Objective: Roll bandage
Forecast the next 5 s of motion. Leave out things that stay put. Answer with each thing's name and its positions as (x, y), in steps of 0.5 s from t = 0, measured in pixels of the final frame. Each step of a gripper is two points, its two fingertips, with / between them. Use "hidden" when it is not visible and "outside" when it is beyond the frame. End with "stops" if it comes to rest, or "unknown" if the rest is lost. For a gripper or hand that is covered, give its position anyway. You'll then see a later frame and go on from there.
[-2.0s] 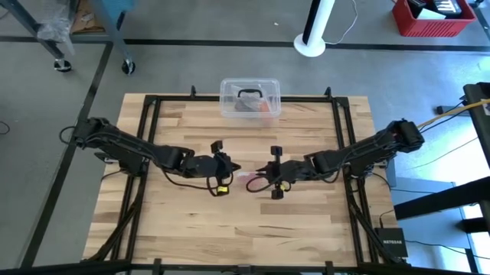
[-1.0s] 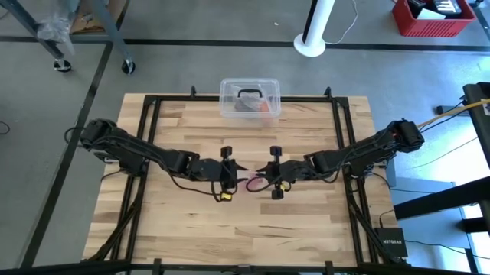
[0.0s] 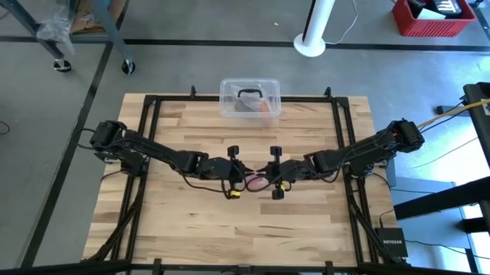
robot's left gripper: (254, 171)/(254, 173) (253, 172)/(253, 172) (255, 172)/(255, 173) (256, 174)/(256, 175) (257, 174)/(257, 174) (256, 174)/(256, 174) (257, 174)/(257, 174) (256, 169)/(256, 175) (258, 168)/(259, 177) (264, 167)/(264, 174) (263, 171)/(263, 171)
robot's right gripper: (257, 174)/(257, 172) (263, 172)/(263, 165) (263, 175)/(263, 165) (260, 177)/(259, 169) (259, 174)/(259, 172) (262, 172)/(262, 170) (268, 170)/(268, 169) stops

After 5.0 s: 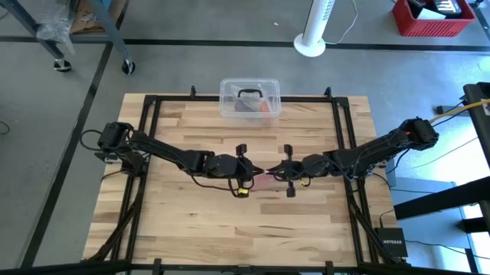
clear zip bag with pink bandage: (262, 180) (264, 179) (266, 178) (267, 178) (270, 176) (270, 175) (268, 174) (265, 165) (263, 157) stops
robot's left gripper: (263, 171)/(263, 171) (262, 171)/(262, 171) (262, 171)/(262, 171) (262, 171)/(262, 171) (261, 169)/(261, 169) (257, 167)/(257, 167) (258, 164)/(259, 169) (235, 158)/(237, 165) (224, 114)/(230, 121) (213, 85)/(219, 89) (220, 97)/(226, 100)
robot's right gripper: (266, 173)/(266, 172) (268, 173)/(268, 166) (263, 175)/(263, 170) (263, 173)/(263, 171) (270, 170)/(270, 168) (281, 167)/(281, 165) (278, 171)/(279, 163) (279, 149)/(284, 137) (285, 101)/(292, 92) (281, 95)/(285, 91) (278, 96)/(282, 93)

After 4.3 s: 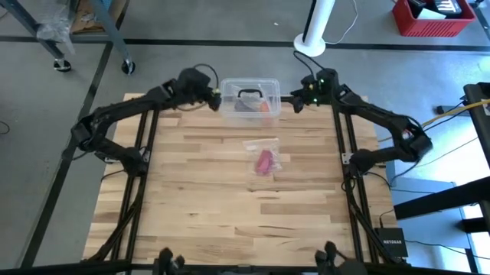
clear plastic box: (250, 101) (251, 101) (251, 101) (253, 102) (256, 103) (259, 104) (262, 113) stops
clear lid with black handle: (250, 96) (250, 96) (251, 96) (253, 97) (255, 98) (258, 100) (262, 108) stops
robot's left gripper: (213, 90)/(220, 96) (217, 93)/(223, 97) (221, 97)/(227, 100) (224, 97)/(230, 101) (220, 100)/(226, 104) (224, 102)/(230, 107) (229, 104)/(234, 109) (227, 105)/(233, 110) (227, 106)/(232, 111) (233, 109)/(238, 113) (233, 110)/(238, 115)
robot's right gripper: (285, 98)/(291, 93) (278, 95)/(283, 92) (274, 100)/(278, 96) (273, 97)/(277, 93) (281, 99)/(287, 94) (280, 99)/(285, 94) (277, 103)/(280, 98) (283, 100)/(288, 93) (286, 110)/(292, 104) (286, 110)/(291, 106) (284, 105)/(289, 101)

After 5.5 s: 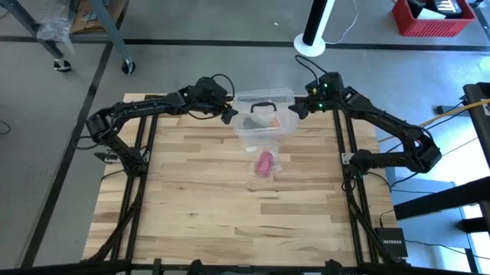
clear plastic box: (264, 115) (264, 115) (264, 115) (264, 116) (264, 116) (268, 113) (275, 107) (281, 103) (285, 102) stops
clear lid with black handle: (264, 110) (262, 109) (260, 108) (260, 108) (260, 110) (261, 111) (262, 112) (263, 115) (259, 126) (250, 139) (243, 145)
robot's left gripper: (233, 110)/(238, 114) (232, 109)/(237, 114) (231, 109)/(236, 114) (232, 109)/(237, 114) (232, 109)/(237, 115) (233, 110)/(238, 116) (238, 111)/(242, 117) (239, 111)/(243, 118) (226, 112)/(231, 121) (225, 133)/(228, 143) (221, 135)/(225, 145)
robot's right gripper: (288, 108)/(293, 104) (285, 110)/(289, 106) (285, 105)/(289, 101) (286, 107)/(291, 103) (282, 110)/(287, 105) (283, 111)/(288, 106) (278, 114)/(281, 113) (278, 114)/(278, 114) (276, 121)/(276, 121) (258, 147)/(258, 147) (245, 152)/(245, 151)

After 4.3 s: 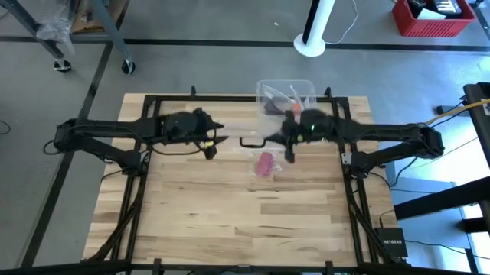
clear lid with black handle: (253, 137) (246, 143) (239, 149) (233, 155) (230, 157) (230, 157) (226, 164) stops
robot's left gripper: (224, 126)/(228, 135) (223, 135)/(227, 145) (216, 133)/(220, 143) (209, 130)/(215, 139) (213, 136)/(218, 145) (213, 136)/(218, 146) (213, 136)/(218, 146) (213, 136)/(218, 145) (215, 139)/(220, 148) stops
robot's right gripper: (267, 139)/(267, 139) (246, 153)/(247, 152) (246, 156)/(247, 151) (245, 161)/(247, 149) (246, 165)/(248, 150) (246, 171)/(248, 154) (275, 179)/(276, 163) (279, 174)/(282, 159) (269, 176)/(268, 161) (273, 167)/(273, 158) (277, 160)/(277, 160)

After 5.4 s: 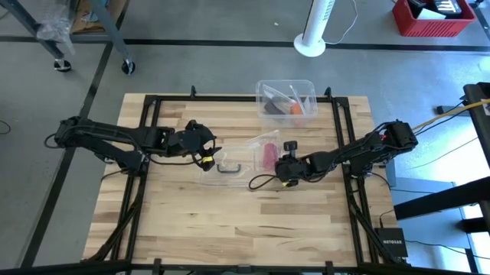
clear zip bag with pink bandage: (267, 153) (268, 152) (268, 152) (268, 152) (269, 151) (275, 154) (276, 167) (276, 167) (276, 168) (272, 169) (253, 157)
robot's left gripper: (217, 138)/(221, 148) (216, 138)/(221, 148) (216, 138)/(221, 148) (216, 138)/(221, 148) (217, 138)/(221, 148) (220, 140)/(224, 150) (248, 151)/(249, 160) (260, 156)/(260, 165) (262, 160)/(261, 168) (259, 163)/(259, 164) (243, 157)/(243, 157)
robot's right gripper: (279, 159)/(279, 159) (283, 157)/(283, 157) (288, 159)/(288, 157) (287, 168)/(287, 158) (283, 160)/(283, 156) (285, 155)/(285, 155) (285, 162)/(285, 162) (285, 163)/(285, 163) (285, 163)/(285, 163) (284, 165)/(285, 165) (283, 170)/(285, 161)

